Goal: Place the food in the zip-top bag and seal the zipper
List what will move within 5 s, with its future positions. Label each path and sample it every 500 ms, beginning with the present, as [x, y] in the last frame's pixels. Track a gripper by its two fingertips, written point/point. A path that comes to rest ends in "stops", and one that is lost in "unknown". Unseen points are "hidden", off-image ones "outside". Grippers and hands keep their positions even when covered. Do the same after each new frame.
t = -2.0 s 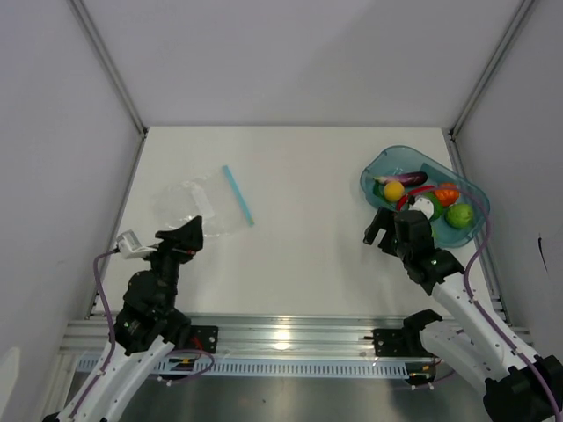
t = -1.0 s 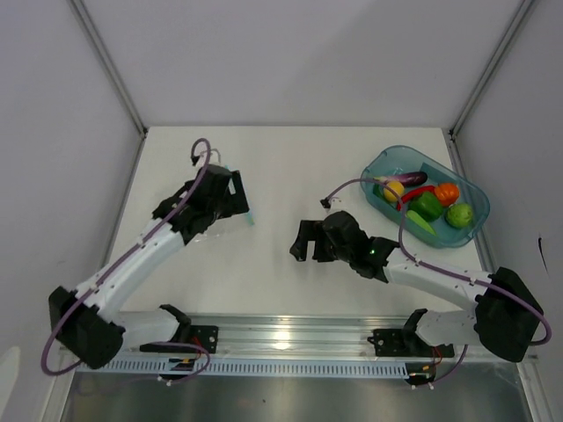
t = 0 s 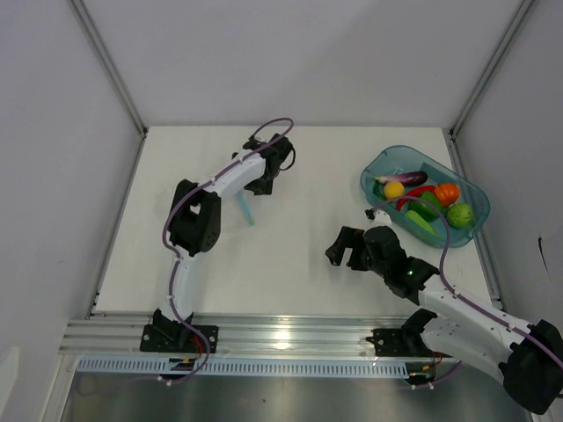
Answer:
clear zip-top bag with blue zipper: [202, 205] [202, 205] [200, 204] [225, 218] [249, 230] [274, 241] [283, 251] [281, 254] [301, 241] [300, 243] [295, 243]
robot's left gripper: [229, 189]/[253, 193] [224, 198]/[242, 202] [235, 202]/[235, 202] [244, 217]/[244, 217] [286, 251]/[286, 251] [298, 261]/[298, 261] [292, 259]/[294, 259] [288, 259]/[288, 259] [288, 242]/[288, 242] [292, 248]/[292, 248] [300, 239]/[300, 239]
robot's right gripper: [327, 251]/[353, 255] [330, 253]/[355, 257] [329, 253]/[355, 257] [327, 255]/[352, 260] [309, 251]/[330, 257] [301, 253]/[315, 257] [306, 256]/[306, 256] [302, 257]/[302, 257] [336, 250]/[336, 250] [332, 252]/[340, 252] [330, 235]/[357, 236]

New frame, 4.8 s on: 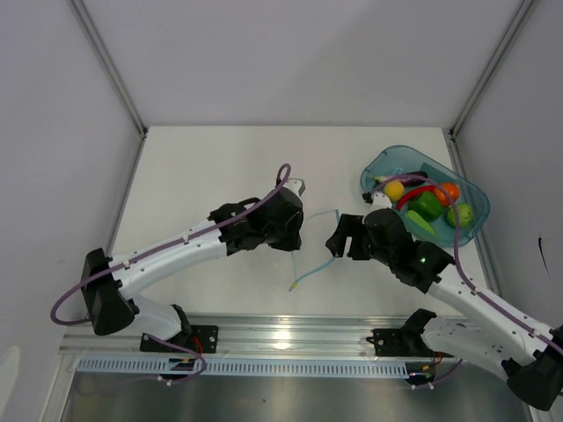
clear zip-top bag with blue zipper: [296, 244] [293, 240] [295, 242] [296, 243] [296, 243] [298, 243] [301, 242] [308, 236] [308, 236] [304, 239] [304, 241]
light green gourd: [421, 222] [421, 222] [421, 222] [421, 222] [421, 222] [420, 213] [419, 196] [363, 214] [333, 245] [330, 253] [328, 238]
small orange pumpkin: [446, 193] hidden [446, 193] hidden hidden hidden [458, 214] stops
round bumpy green fruit: [459, 215] [459, 215] [459, 215] [459, 215] [459, 216] [455, 222] [448, 231] hidden [450, 230] stops
robot's left gripper: [299, 242]/[299, 242] [297, 235]/[297, 235] [301, 239]/[301, 239] [301, 241]/[301, 241] [303, 241]/[303, 241] [304, 244]/[304, 244] [307, 242]/[307, 242] [314, 235]/[314, 235] [318, 235]/[318, 235] [311, 235]/[311, 235] [314, 240]/[314, 240]
robot's right gripper: [327, 242]/[351, 243] [367, 201]/[397, 208] [421, 195]/[444, 209] [416, 199]/[439, 209] [408, 218]/[432, 227] [413, 224]/[428, 229] [411, 193]/[426, 198] [349, 206]/[360, 209] [319, 247]/[329, 251] [322, 253]/[333, 258] [319, 236]/[329, 243]

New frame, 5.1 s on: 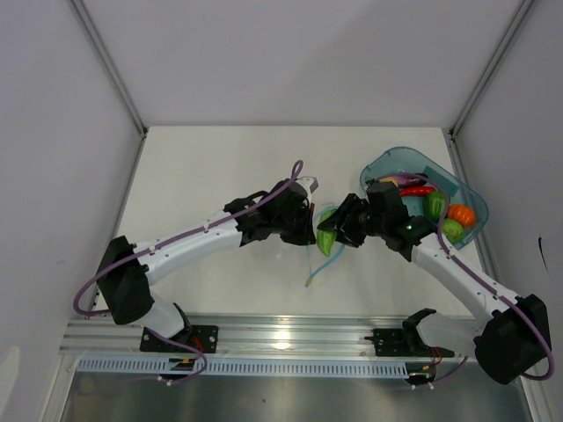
clear zip-top bag with blue zipper: [304, 242] [310, 248] [303, 245] [297, 246] [296, 247] [295, 249] [295, 250] [294, 251] [294, 251] [293, 240] [292, 239]
light green gourd: [327, 232] [305, 258] [288, 253] [279, 251] [278, 251] [277, 251] [276, 251] [274, 251] [274, 251] [274, 245] [273, 243]
dark green chili pepper: hidden hidden hidden [379, 193] [380, 193] [381, 194] [383, 195] [389, 198] [390, 189] [350, 226] [335, 248]
robot's right gripper: [320, 227]/[330, 235] [319, 221]/[339, 234] [336, 206]/[362, 217] [395, 184]/[420, 203] [398, 183]/[414, 193] [383, 197]/[399, 204] [381, 208]/[394, 213] [386, 204]/[393, 207] [385, 190]/[392, 193] [345, 222]/[351, 223] [332, 261]/[338, 262]

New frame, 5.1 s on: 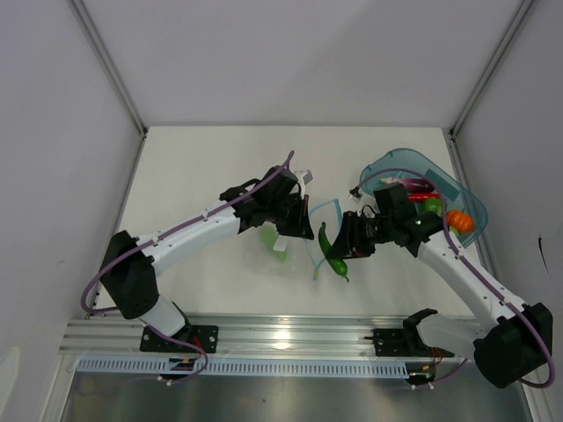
dark green chili pepper: [333, 252] [321, 241] [298, 245] [288, 246] stops
purple eggplant: [410, 185] [410, 185] [410, 185] [410, 185] [410, 185] [410, 185] [409, 185] [409, 181] [409, 175] [372, 207] [340, 246]
robot's left gripper: [312, 237]/[312, 237] [311, 241]/[311, 241] [312, 240]/[312, 240] [311, 242]/[311, 242] [309, 246]/[309, 246] [309, 247]/[309, 247] [309, 247]/[309, 247] [309, 248]/[309, 248] [308, 249]/[308, 249] [310, 245]/[310, 245] [311, 243]/[311, 243]
robot's right gripper: [327, 256]/[334, 257] [312, 232]/[323, 238] [316, 225]/[337, 234] [377, 182]/[397, 202] [402, 162]/[411, 186] [402, 167]/[405, 191] [402, 176]/[403, 195] [401, 182]/[403, 192] [402, 169]/[406, 179] [361, 209]/[370, 214] [332, 265]/[339, 266]

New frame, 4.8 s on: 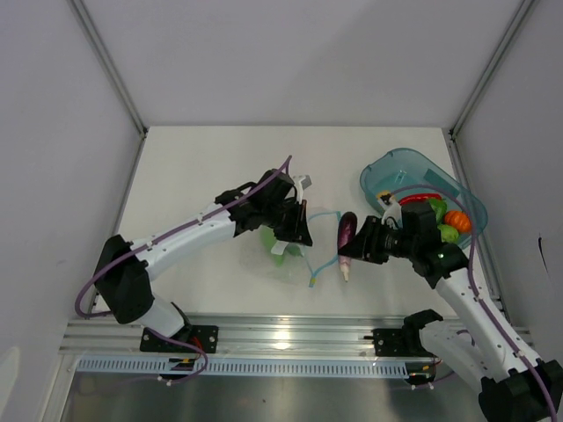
purple eggplant: [346, 244] [327, 252] [313, 239] [296, 248] [297, 249] [296, 252] [296, 252] [296, 252] [296, 252] [297, 252] [300, 249]
green bell pepper: [433, 212] [433, 212] [433, 212] [433, 212] hidden [432, 213] [432, 213] [431, 213] [429, 210] [407, 206] [358, 230]
robot's right gripper: [340, 251]/[347, 253] [322, 260]/[328, 264] [306, 239]/[315, 244] [311, 239]/[329, 245] [381, 206]/[404, 224] [418, 198]/[442, 218] [422, 199]/[448, 214] [421, 203]/[446, 213] [428, 201]/[445, 208] [414, 182]/[433, 191] [352, 222]/[368, 226]

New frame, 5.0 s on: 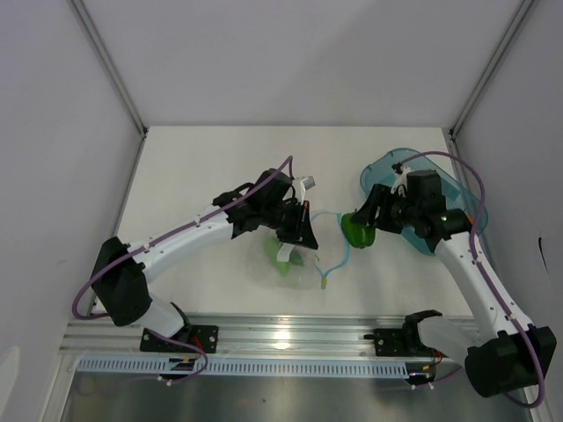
green bell pepper: [358, 229] [346, 245] [322, 251] [302, 260] [295, 264] [292, 265] stops
red chili pepper: hidden [417, 195] [417, 195] hidden [413, 196] [413, 196] [413, 196] [413, 196] [417, 203] [406, 187] [362, 220]
robot's left gripper: [317, 247]/[317, 247] [318, 245]/[318, 245] [321, 246]/[321, 246] [322, 246]/[322, 246] [319, 251]/[319, 251] [314, 256]/[314, 256] [316, 256]/[316, 256] [316, 259]/[316, 259] [314, 261]/[314, 261] [314, 261]/[314, 261] [317, 256]/[317, 256]
robot's right gripper: [354, 219]/[371, 223] [343, 237]/[357, 239] [320, 232]/[336, 237] [334, 221]/[358, 226] [396, 187]/[416, 203] [420, 176]/[431, 197] [419, 184]/[426, 203] [419, 189]/[425, 204] [422, 199]/[423, 203] [416, 172]/[420, 177] [345, 236]/[349, 237]

